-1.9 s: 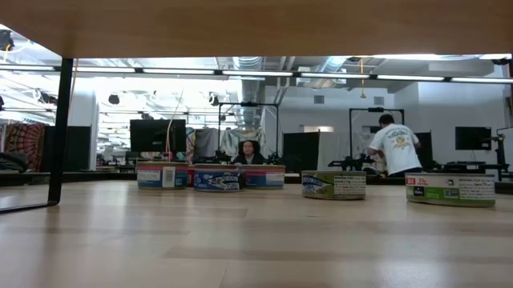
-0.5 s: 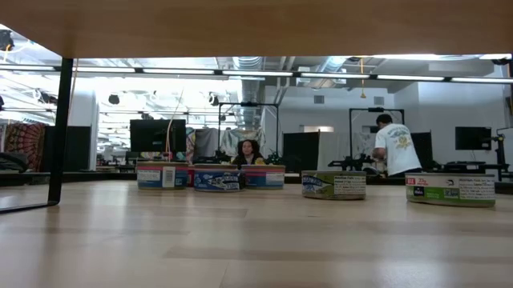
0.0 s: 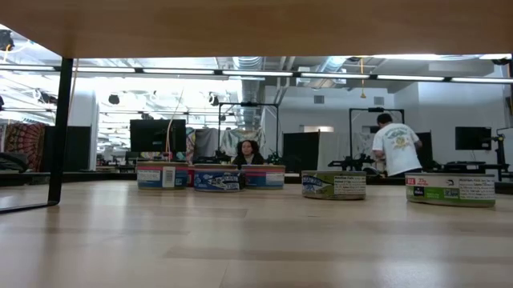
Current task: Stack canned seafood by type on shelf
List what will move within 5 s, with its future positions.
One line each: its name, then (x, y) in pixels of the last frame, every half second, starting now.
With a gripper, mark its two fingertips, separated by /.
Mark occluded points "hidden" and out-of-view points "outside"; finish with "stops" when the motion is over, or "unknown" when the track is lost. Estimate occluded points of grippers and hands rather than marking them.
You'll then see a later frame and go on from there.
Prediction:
black robot gripper: outside outside outside outside outside outside outside outside outside (358, 143)/(363, 149) (337, 157)/(343, 166)

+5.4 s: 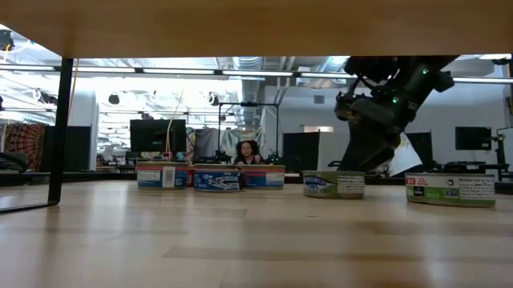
green tuna can: (333, 184) (335, 183) (347, 167) (343, 169) (343, 169) (341, 169) (339, 169) (337, 170) (337, 170) (340, 170) (353, 174)
black robot gripper: (336, 171)/(341, 176) (341, 172)/(346, 177) (355, 186)/(362, 191) (362, 159)/(367, 162) (358, 138)/(362, 141) (338, 139)/(351, 139) (322, 146)/(343, 144) (319, 152)/(340, 150) (322, 162)/(343, 159) (331, 170)/(352, 166) (340, 172)/(358, 166)

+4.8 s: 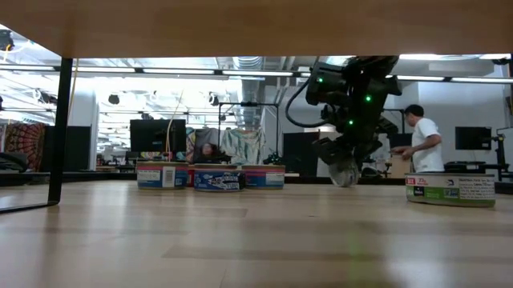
green tuna can: (343, 170) (365, 178) (373, 180) (373, 180) (374, 181) (370, 182) (370, 182) (372, 181) (384, 176) (403, 169) (405, 169)
black robot gripper: (338, 171)/(358, 169) (349, 168)/(363, 160) (375, 157)/(383, 153) (375, 168)/(385, 166) (379, 174)/(388, 172) (370, 172)/(376, 172) (378, 169)/(386, 171) (382, 172)/(391, 173) (389, 180)/(398, 178) (398, 181)/(406, 179) (387, 143)/(392, 144)

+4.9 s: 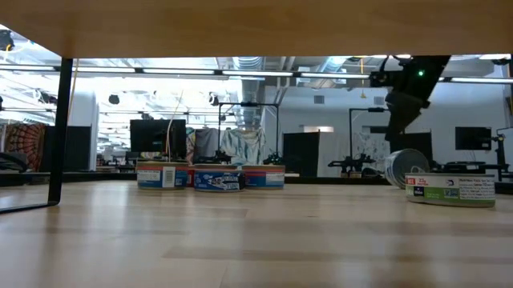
green tuna can: (407, 169) (397, 169) (398, 179) (398, 182) (398, 182) (376, 181) (370, 181) (364, 181) (377, 173) (381, 168) (378, 169)
black robot gripper: (386, 139)/(390, 141) (395, 156)/(400, 157) (397, 173)/(404, 175) (396, 160)/(402, 162) (398, 161)/(404, 162) (367, 172)/(373, 174) (370, 172)/(375, 174) (372, 173)/(378, 174) (387, 181)/(394, 181) (398, 179)/(406, 180) (390, 145)/(396, 148)

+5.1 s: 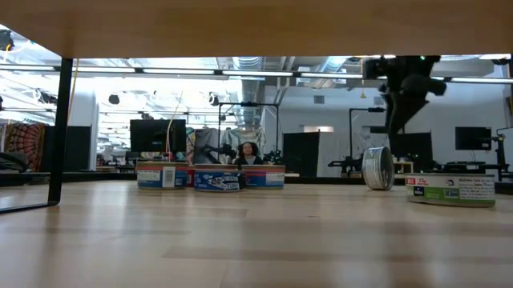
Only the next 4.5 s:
green tuna can: (378, 169) (378, 169) (385, 169) (389, 156) hidden hidden hidden hidden hidden hidden
black robot gripper: (387, 135)/(392, 138) (365, 143)/(385, 156) (369, 159)/(395, 173) (374, 149)/(389, 160) outside outside outside outside outside outside

